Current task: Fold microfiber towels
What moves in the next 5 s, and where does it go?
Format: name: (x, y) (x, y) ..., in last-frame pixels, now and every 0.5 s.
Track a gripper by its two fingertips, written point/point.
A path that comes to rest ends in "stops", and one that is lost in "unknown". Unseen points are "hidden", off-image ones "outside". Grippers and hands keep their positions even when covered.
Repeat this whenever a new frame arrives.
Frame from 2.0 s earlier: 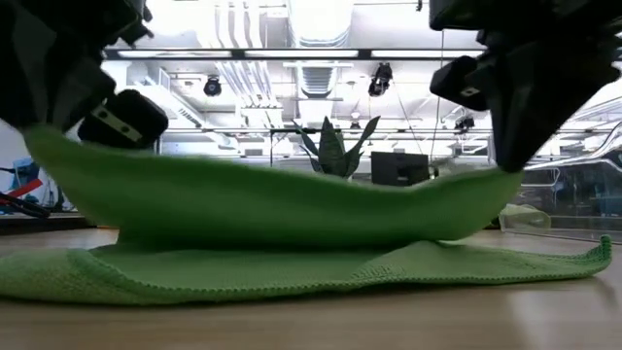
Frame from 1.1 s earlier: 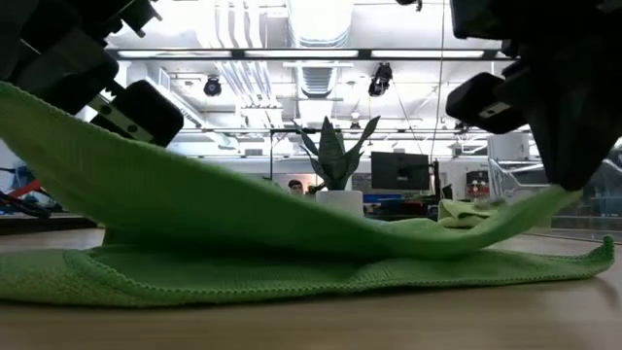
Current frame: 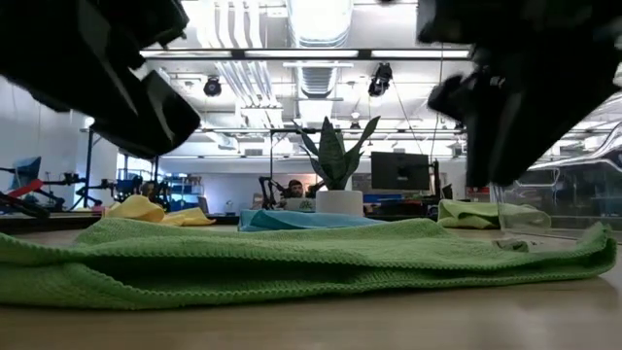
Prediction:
green microfiber towel: (303, 262) (335, 266) (340, 266) (379, 262) (418, 257) (454, 249) (475, 226) (475, 216) (468, 233) (463, 235) (459, 233)
robot's left gripper: (161, 149)/(133, 129) (104, 261)/(53, 251) (221, 146)/(187, 131) (239, 144)/(211, 129) (221, 151)/(191, 137) (222, 150)/(191, 135) (226, 158)/(199, 147) (346, 172)/(349, 172) (365, 289)/(365, 300) (388, 202)/(397, 206) (370, 229)/(377, 235)
robot's right gripper: (502, 190)/(481, 191) (614, 269)/(578, 261) (470, 150)/(469, 155) (460, 235)/(480, 233) (474, 265)/(488, 262) (512, 192)/(512, 192) (453, 177)/(453, 177) (434, 138)/(434, 138) (487, 132)/(487, 132) (493, 125)/(493, 125) (471, 124)/(471, 124)

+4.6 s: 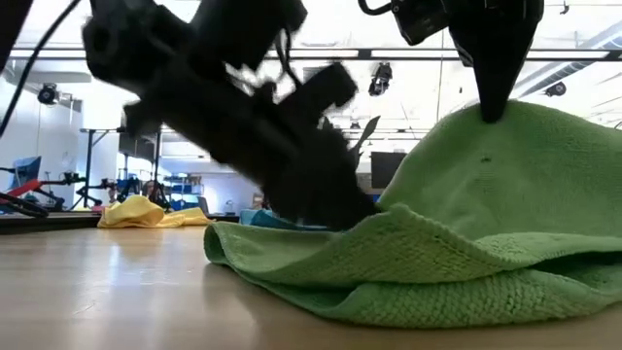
green microfiber towel: (462, 234) (459, 233) (452, 233) (441, 234) (426, 235) (420, 241) (412, 251) (409, 260) (409, 260) (422, 257) (441, 253)
robot's left gripper: (385, 229)/(393, 235) (350, 210)/(354, 215) (209, 182)/(208, 183) (184, 160)/(184, 157) (181, 166)/(179, 164) (183, 164)/(181, 162) (183, 164)/(182, 162) (168, 178)/(162, 176) (155, 208)/(147, 209) stops
robot's right gripper: (490, 122)/(490, 122) (468, 124)/(468, 124) (451, 133)/(451, 133) (395, 154)/(395, 154) (367, 169)/(367, 169) (328, 182)/(328, 182) (275, 158)/(292, 177) (267, 199)/(295, 209) (267, 213)/(304, 224) (245, 258)/(277, 262) (375, 266)/(379, 258)

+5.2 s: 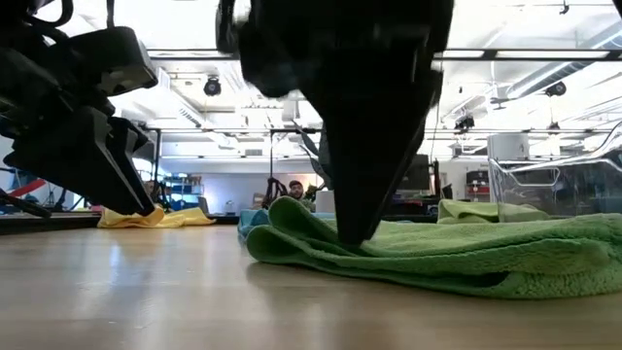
green microfiber towel: (443, 253) (443, 253) (443, 252) (435, 244) (415, 250) (397, 234) (388, 237) (380, 246) (373, 255) (360, 257) (347, 257)
robot's left gripper: (151, 212)/(141, 213) (149, 213)/(139, 215) (149, 213)/(140, 214) (154, 209)/(146, 211) (157, 206)/(149, 208) (157, 206)/(149, 207) (158, 205)/(150, 206) (181, 183)/(175, 183) (245, 143)/(241, 138) (241, 247)/(234, 255) (270, 104)/(268, 94)
robot's right gripper: (357, 243)/(365, 238) (337, 249)/(351, 237) (337, 245)/(345, 239) (359, 201)/(359, 201) (301, 219)/(302, 219) (284, 176)/(285, 177) (234, 246)/(235, 247) (236, 137)/(265, 157) (325, 122)/(333, 132) (392, 149)/(381, 159) (378, 71)/(369, 82)

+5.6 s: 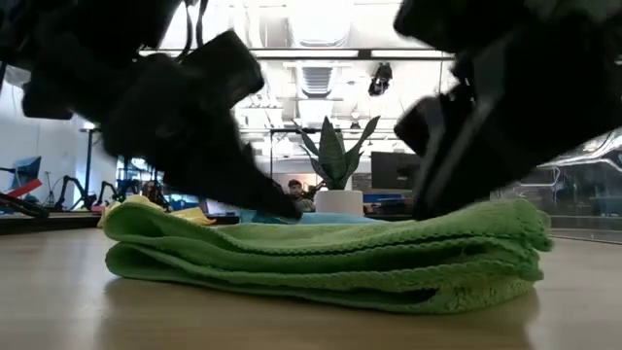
green microfiber towel: (330, 257) (290, 247) (274, 249) (282, 248) (289, 248) (302, 241) (335, 213) (368, 185) (344, 194) (315, 205) (310, 208)
robot's left gripper: (300, 217)/(300, 217) (219, 255)/(214, 262) (246, 161)/(250, 159) (225, 219)/(219, 219) (227, 240)/(219, 241) (230, 234)/(220, 233) (198, 270)/(196, 268) (290, 133)/(290, 133) (277, 152)/(277, 152) (253, 188)/(253, 188) (261, 206)/(261, 207)
robot's right gripper: (425, 214)/(411, 217) (397, 251)/(389, 248) (381, 192)/(375, 192) (378, 196)/(379, 204) (409, 259)/(405, 259) (409, 258)/(406, 257) (407, 257)/(406, 257) (435, 157)/(435, 157) (382, 156)/(382, 156) (354, 195)/(354, 195) (360, 211)/(359, 210)

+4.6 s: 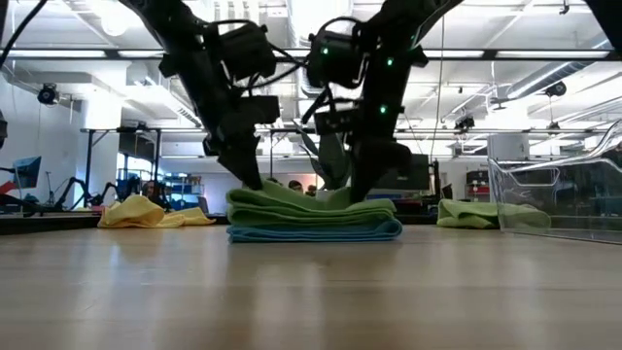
green microfiber towel: (310, 207) (310, 208) (309, 209) (309, 210) (307, 202) (309, 203) (311, 206) (312, 209) (311, 209) (327, 217) (326, 215)
blue microfiber towel: (315, 230) (314, 230) (314, 230) (313, 230) (314, 230) (315, 229) (315, 229) (315, 230) (315, 230) (328, 231) (330, 232)
robot's left gripper: (257, 190)/(257, 190) (262, 207)/(264, 207) (217, 181)/(219, 179) (214, 203)/(206, 202) (238, 229)/(229, 230) (266, 199)/(271, 204) (274, 199)/(279, 202) (261, 221)/(254, 218) (253, 146)/(256, 144) (251, 238)/(247, 243) (245, 145)/(245, 143)
robot's right gripper: (354, 202)/(354, 202) (361, 212)/(359, 209) (379, 170)/(374, 167) (333, 193)/(325, 191) (312, 207)/(311, 201) (320, 206)/(317, 201) (322, 230)/(320, 225) (332, 233)/(328, 230) (343, 176)/(341, 173) (377, 227)/(371, 223) (351, 163)/(349, 162)

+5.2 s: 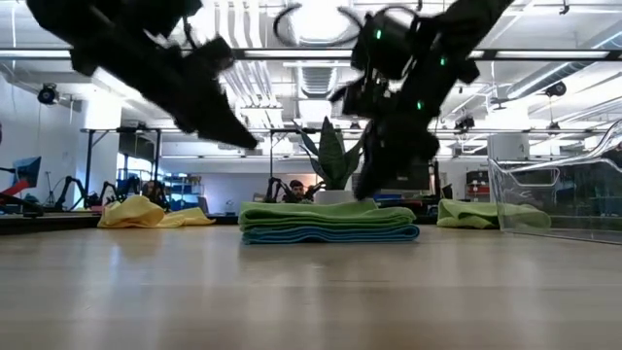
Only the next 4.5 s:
yellow microfiber towel: (152, 215) (152, 215) (152, 215) (152, 215) (152, 215) (152, 216) (152, 213) (155, 137) (93, 72) (125, 118)
robot's left gripper: (254, 150)/(258, 149) (254, 221)/(258, 229) (252, 216)/(255, 223) (257, 190)/(261, 194) (176, 178)/(189, 181) (152, 210)/(161, 217) (152, 203)/(152, 203) (131, 48)/(131, 47) outside outside
robot's right gripper: (357, 203)/(355, 201) (362, 197)/(359, 195) (339, 193)/(340, 193) (346, 199)/(346, 199) (342, 140)/(342, 140) (346, 137)/(346, 137) (348, 129)/(348, 129) (323, 61)/(323, 61) (251, 2)/(251, 4) (227, 119)/(230, 118)

